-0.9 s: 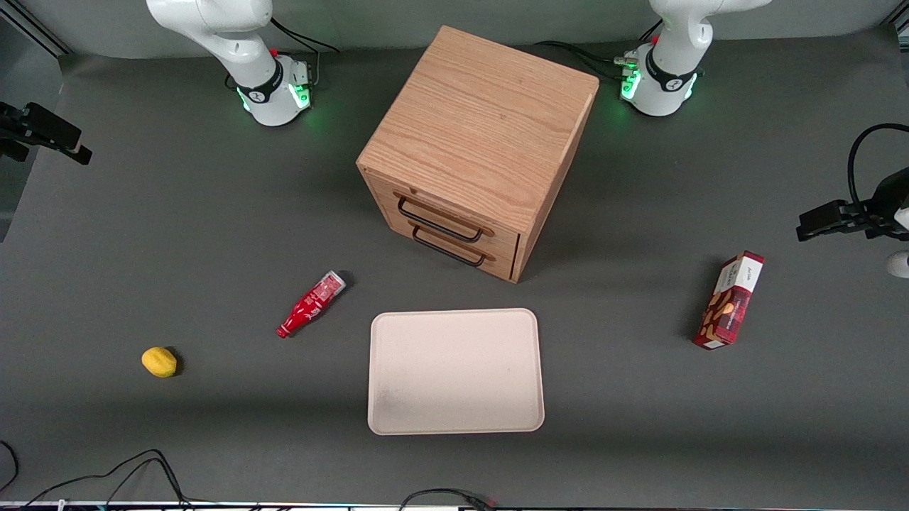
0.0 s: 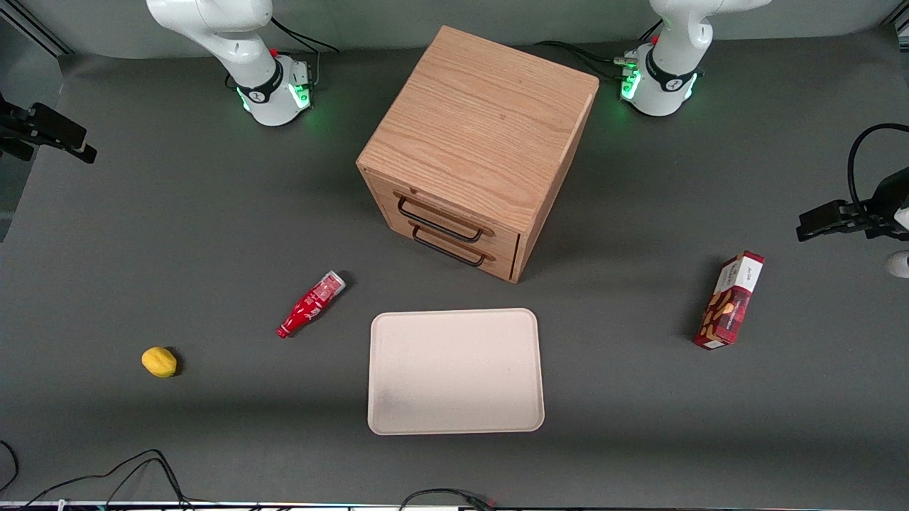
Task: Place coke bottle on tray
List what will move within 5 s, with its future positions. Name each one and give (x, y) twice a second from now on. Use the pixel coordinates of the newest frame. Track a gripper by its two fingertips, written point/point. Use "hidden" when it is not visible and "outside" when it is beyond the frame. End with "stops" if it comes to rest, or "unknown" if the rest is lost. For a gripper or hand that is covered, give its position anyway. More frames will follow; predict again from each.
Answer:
red coke bottle: (313, 304) (313, 304) (313, 304) (313, 304) (313, 304) (313, 304) (316, 307) (314, 307) (302, 303) (320, 307) (381, 321)
gripper: (36, 157)/(94, 159) (38, 157)/(95, 160) (74, 151)/(125, 162) (175, 173)/(214, 200) (272, 255)/(302, 283) (301, 291)/(327, 315) (309, 299)/(331, 318) (313, 304)/(328, 317) (286, 301)/(306, 314) (303, 296)/(329, 303) (373, 317)/(397, 319)

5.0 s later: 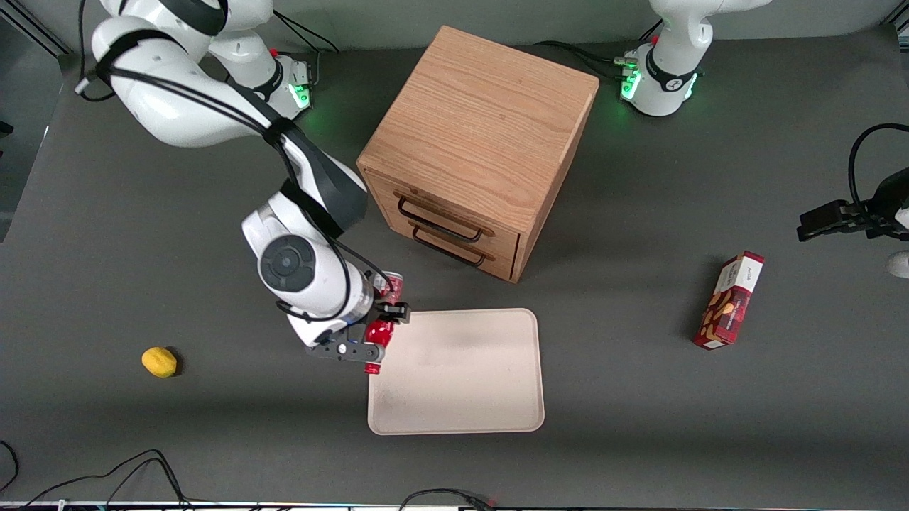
red coke bottle: (382, 321) (402, 328) (403, 338) (395, 352) (387, 366) stops
gripper: (373, 318)/(398, 320) (394, 325)/(416, 326) (393, 337)/(415, 335) (379, 353)/(400, 352) (376, 364)/(397, 362) (376, 369)/(400, 367) (370, 369)/(407, 366) (364, 369)/(403, 366) (295, 323)/(347, 319) (114, 193)/(177, 198) (44, 93)/(100, 104)

